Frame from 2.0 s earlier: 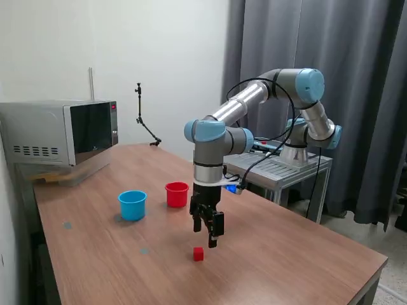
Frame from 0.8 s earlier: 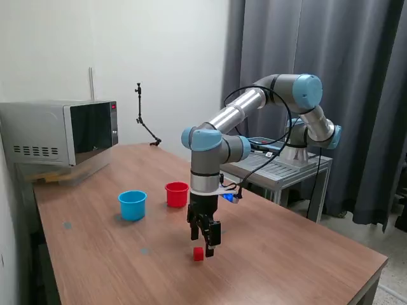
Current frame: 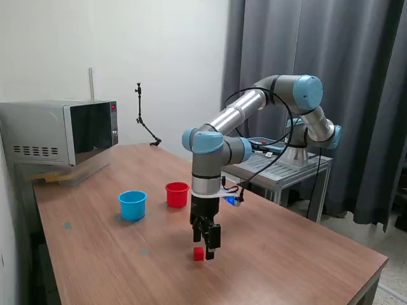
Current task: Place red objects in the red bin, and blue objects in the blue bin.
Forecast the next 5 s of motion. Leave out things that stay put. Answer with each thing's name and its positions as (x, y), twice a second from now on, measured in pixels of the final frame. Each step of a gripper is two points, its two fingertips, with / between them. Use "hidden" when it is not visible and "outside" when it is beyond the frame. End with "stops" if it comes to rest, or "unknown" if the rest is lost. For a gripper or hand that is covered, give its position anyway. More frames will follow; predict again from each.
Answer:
gripper: (198, 243)/(210, 258) (199, 244)/(211, 260) (200, 245)/(212, 260) (200, 245)/(213, 261) (206, 257)/(206, 257) (206, 257)/(206, 257) (200, 245)/(212, 261) (195, 243)/(207, 259) (194, 245)/(205, 261) (194, 246)/(205, 262) (199, 258)/(199, 258)

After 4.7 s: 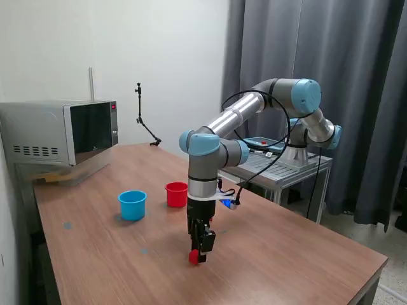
red cube: (195, 257) (193, 258) (193, 259) (193, 259) (193, 259) (192, 259) (186, 240) (177, 204) (174, 186) (175, 179) (175, 176)
gripper: (197, 253)/(202, 259) (199, 258)/(199, 258) (193, 245)/(205, 261) (193, 245)/(205, 261) (198, 257)/(198, 257) (198, 258)/(198, 258) (186, 236)/(186, 236) (174, 196)/(174, 196) (179, 189)/(179, 189) (178, 180)/(178, 180) (178, 177)/(178, 177)

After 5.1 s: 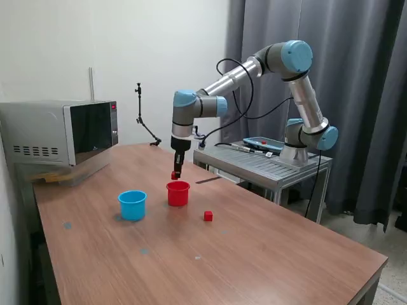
gripper: (178, 177)/(178, 177) (181, 179)/(181, 179) (183, 172)/(181, 183) (185, 165)/(184, 176) (206, 167)/(210, 179) (220, 175)/(227, 187) (221, 184)/(229, 197) (219, 195)/(229, 208) (220, 204)/(231, 217) (215, 204)/(224, 217) (207, 205)/(213, 219)

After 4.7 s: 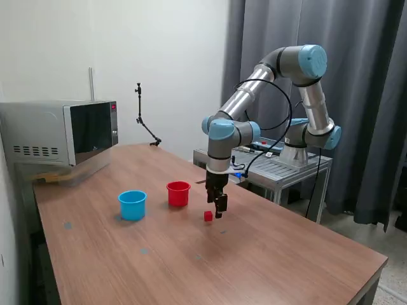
red cube: (208, 216) (208, 216) (208, 216) (208, 216) (208, 216) (208, 216) (208, 217) (209, 217) (200, 203) (189, 186) (184, 172)
gripper: (211, 204)/(218, 218) (207, 206)/(213, 221) (206, 207)/(212, 221) (206, 206)/(211, 220) (207, 207)/(213, 221) (209, 208)/(215, 222) (213, 219)/(213, 219) (214, 219)/(214, 219) (210, 215)/(210, 215) (193, 189)/(193, 189) (187, 173)/(187, 173)

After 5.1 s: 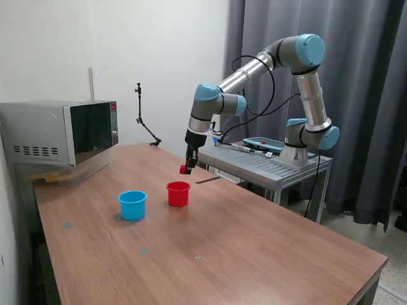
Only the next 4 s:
gripper: (187, 173)/(187, 173) (190, 174)/(190, 174) (188, 177)/(188, 177) (184, 177)/(184, 177) (181, 170)/(181, 182) (182, 165)/(183, 176) (197, 134)/(200, 144) (213, 112)/(220, 120) (222, 103)/(235, 111)

